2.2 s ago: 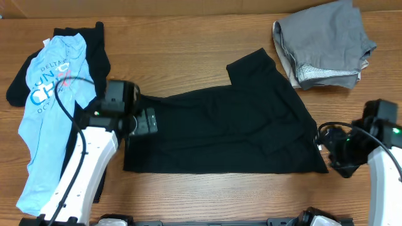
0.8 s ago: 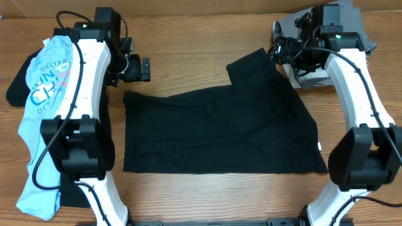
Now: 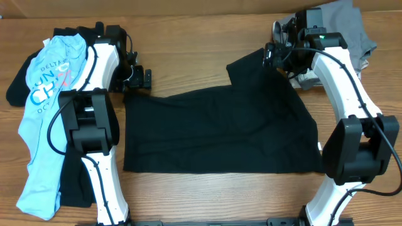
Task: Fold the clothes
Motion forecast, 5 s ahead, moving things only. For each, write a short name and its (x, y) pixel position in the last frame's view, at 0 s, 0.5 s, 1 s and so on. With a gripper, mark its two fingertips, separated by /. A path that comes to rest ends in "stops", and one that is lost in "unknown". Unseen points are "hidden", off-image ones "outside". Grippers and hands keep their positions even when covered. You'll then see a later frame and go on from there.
black t-shirt: (230, 127) (230, 127) (221, 119) (217, 116) (217, 116) (217, 116) (216, 116) (214, 117) (213, 121) (212, 128) (214, 135)
robot's left gripper: (125, 92)/(150, 88) (137, 95)/(137, 95) (127, 65)/(127, 65) (131, 65)/(131, 65) (131, 66)/(131, 66) (131, 64)/(131, 64) (126, 71)/(126, 71) (122, 71)/(122, 71) (117, 80)/(117, 79) (116, 87)/(116, 87) (122, 113)/(123, 113)
robot's right gripper: (264, 62)/(288, 66) (265, 60)/(287, 64) (265, 57)/(286, 60) (256, 60)/(276, 62) (256, 59)/(275, 60) (265, 60)/(268, 60) (265, 70)/(265, 70) (272, 63)/(272, 63) (283, 71)/(283, 71) (287, 110)/(287, 110) (294, 133)/(294, 133)

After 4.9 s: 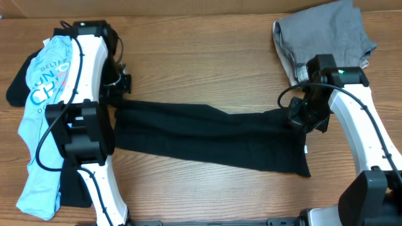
black t-shirt: (214, 134) (213, 136) (213, 136) (213, 136) (213, 136) (213, 136) (229, 136) (234, 136) stops
robot's left gripper: (122, 109)/(122, 109) (119, 132)/(136, 132) (107, 105)/(138, 104) (109, 63)/(141, 61) (109, 62)/(141, 60) (109, 61)/(141, 59) (109, 61)/(141, 59) (119, 81)/(147, 81) (115, 98)/(147, 96) (125, 121)/(154, 118) (136, 126)/(162, 124)
robot's right gripper: (295, 130)/(295, 130) (290, 145)/(306, 152) (283, 135)/(311, 147) (279, 135)/(307, 146) (284, 134)/(310, 146) (286, 140)/(302, 147) (310, 147)/(310, 148) (307, 133)/(329, 152) stops

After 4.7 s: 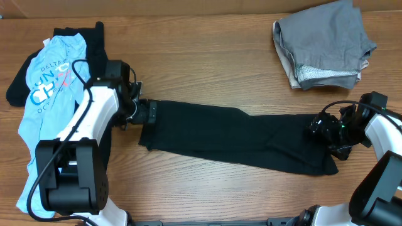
black t-shirt: (235, 136) (235, 136) (235, 136) (218, 135) (201, 130) (211, 132) (226, 135) (234, 135) (229, 130) (214, 129) (200, 128)
robot's left gripper: (129, 123)/(157, 120) (138, 124)/(164, 122) (150, 123)/(159, 123) (140, 129)/(140, 129) (119, 106)/(119, 106) (145, 110)/(145, 110) (192, 114)/(192, 114) (207, 112)/(207, 112) (179, 86)/(179, 86) (137, 90)/(137, 90) (114, 93)/(114, 93)
robot's right gripper: (306, 131)/(327, 150) (306, 131)/(327, 150) (306, 130)/(327, 150) (304, 131)/(325, 150) (295, 127)/(295, 127) (277, 134)/(277, 134) stops

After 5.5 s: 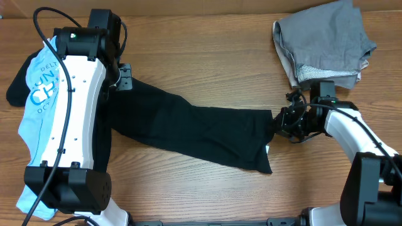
black t-shirt: (186, 127) (190, 129) (199, 131) (205, 133) (209, 133) (209, 132) (209, 132) (209, 132) (224, 133) (222, 128) (221, 123)
robot's left gripper: (116, 93)/(116, 93) (128, 91)/(128, 91) (149, 101)/(149, 101) (188, 111)/(188, 111) (184, 112)/(212, 119) (158, 77)/(190, 83) (148, 74)/(180, 78) (148, 74)/(180, 78) (146, 73)/(179, 77) (131, 67)/(164, 68) (105, 61)/(138, 58)
robot's right gripper: (268, 129)/(268, 129) (263, 137)/(263, 137) (264, 136)/(264, 136) (264, 136)/(264, 136) (264, 136)/(264, 136) (260, 132)/(279, 140) (262, 138)/(281, 147) (258, 139)/(266, 142) (276, 141)/(276, 141) (285, 107)/(285, 107) (218, 108)/(219, 108)

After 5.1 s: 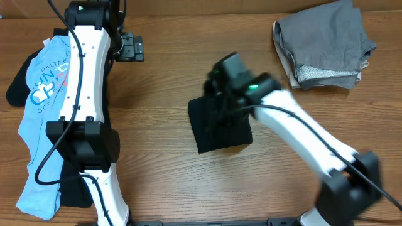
black t-shirt: (220, 122) (217, 122) (217, 122) (217, 122) (216, 121) (218, 118) (221, 115) (221, 115) (222, 115) (223, 114) (226, 111)
robot's left gripper: (105, 61)/(138, 58) (107, 62)/(140, 58) (132, 72)/(162, 73) (138, 72)/(167, 73) (138, 72)/(167, 73) (138, 71)/(167, 72) (139, 68)/(168, 69) stops
robot's right gripper: (208, 115)/(211, 114) (198, 120)/(226, 117) (240, 92)/(270, 98) (235, 133)/(235, 133) (239, 145)/(239, 145) (253, 109)/(254, 109) (248, 92)/(264, 95) (216, 142)/(234, 140) (232, 141)/(250, 144) (247, 117)/(262, 123) (221, 131)/(240, 127)

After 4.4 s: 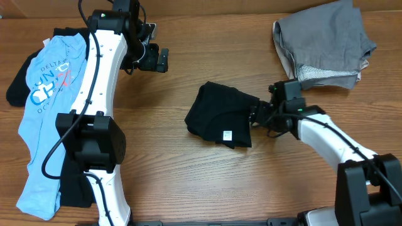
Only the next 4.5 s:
black t-shirt: (222, 114) (225, 112) (228, 110) (231, 107) (240, 103) (249, 99) (253, 98) (253, 97) (249, 93) (253, 89)
robot's right gripper: (249, 115)/(264, 120) (224, 128)/(243, 125) (218, 140)/(237, 134) (235, 128)/(256, 124) (246, 99)/(268, 96) (242, 107)/(269, 118) (242, 99)/(256, 123) (241, 102)/(249, 123) (241, 109)/(243, 114) (249, 111)/(251, 112)

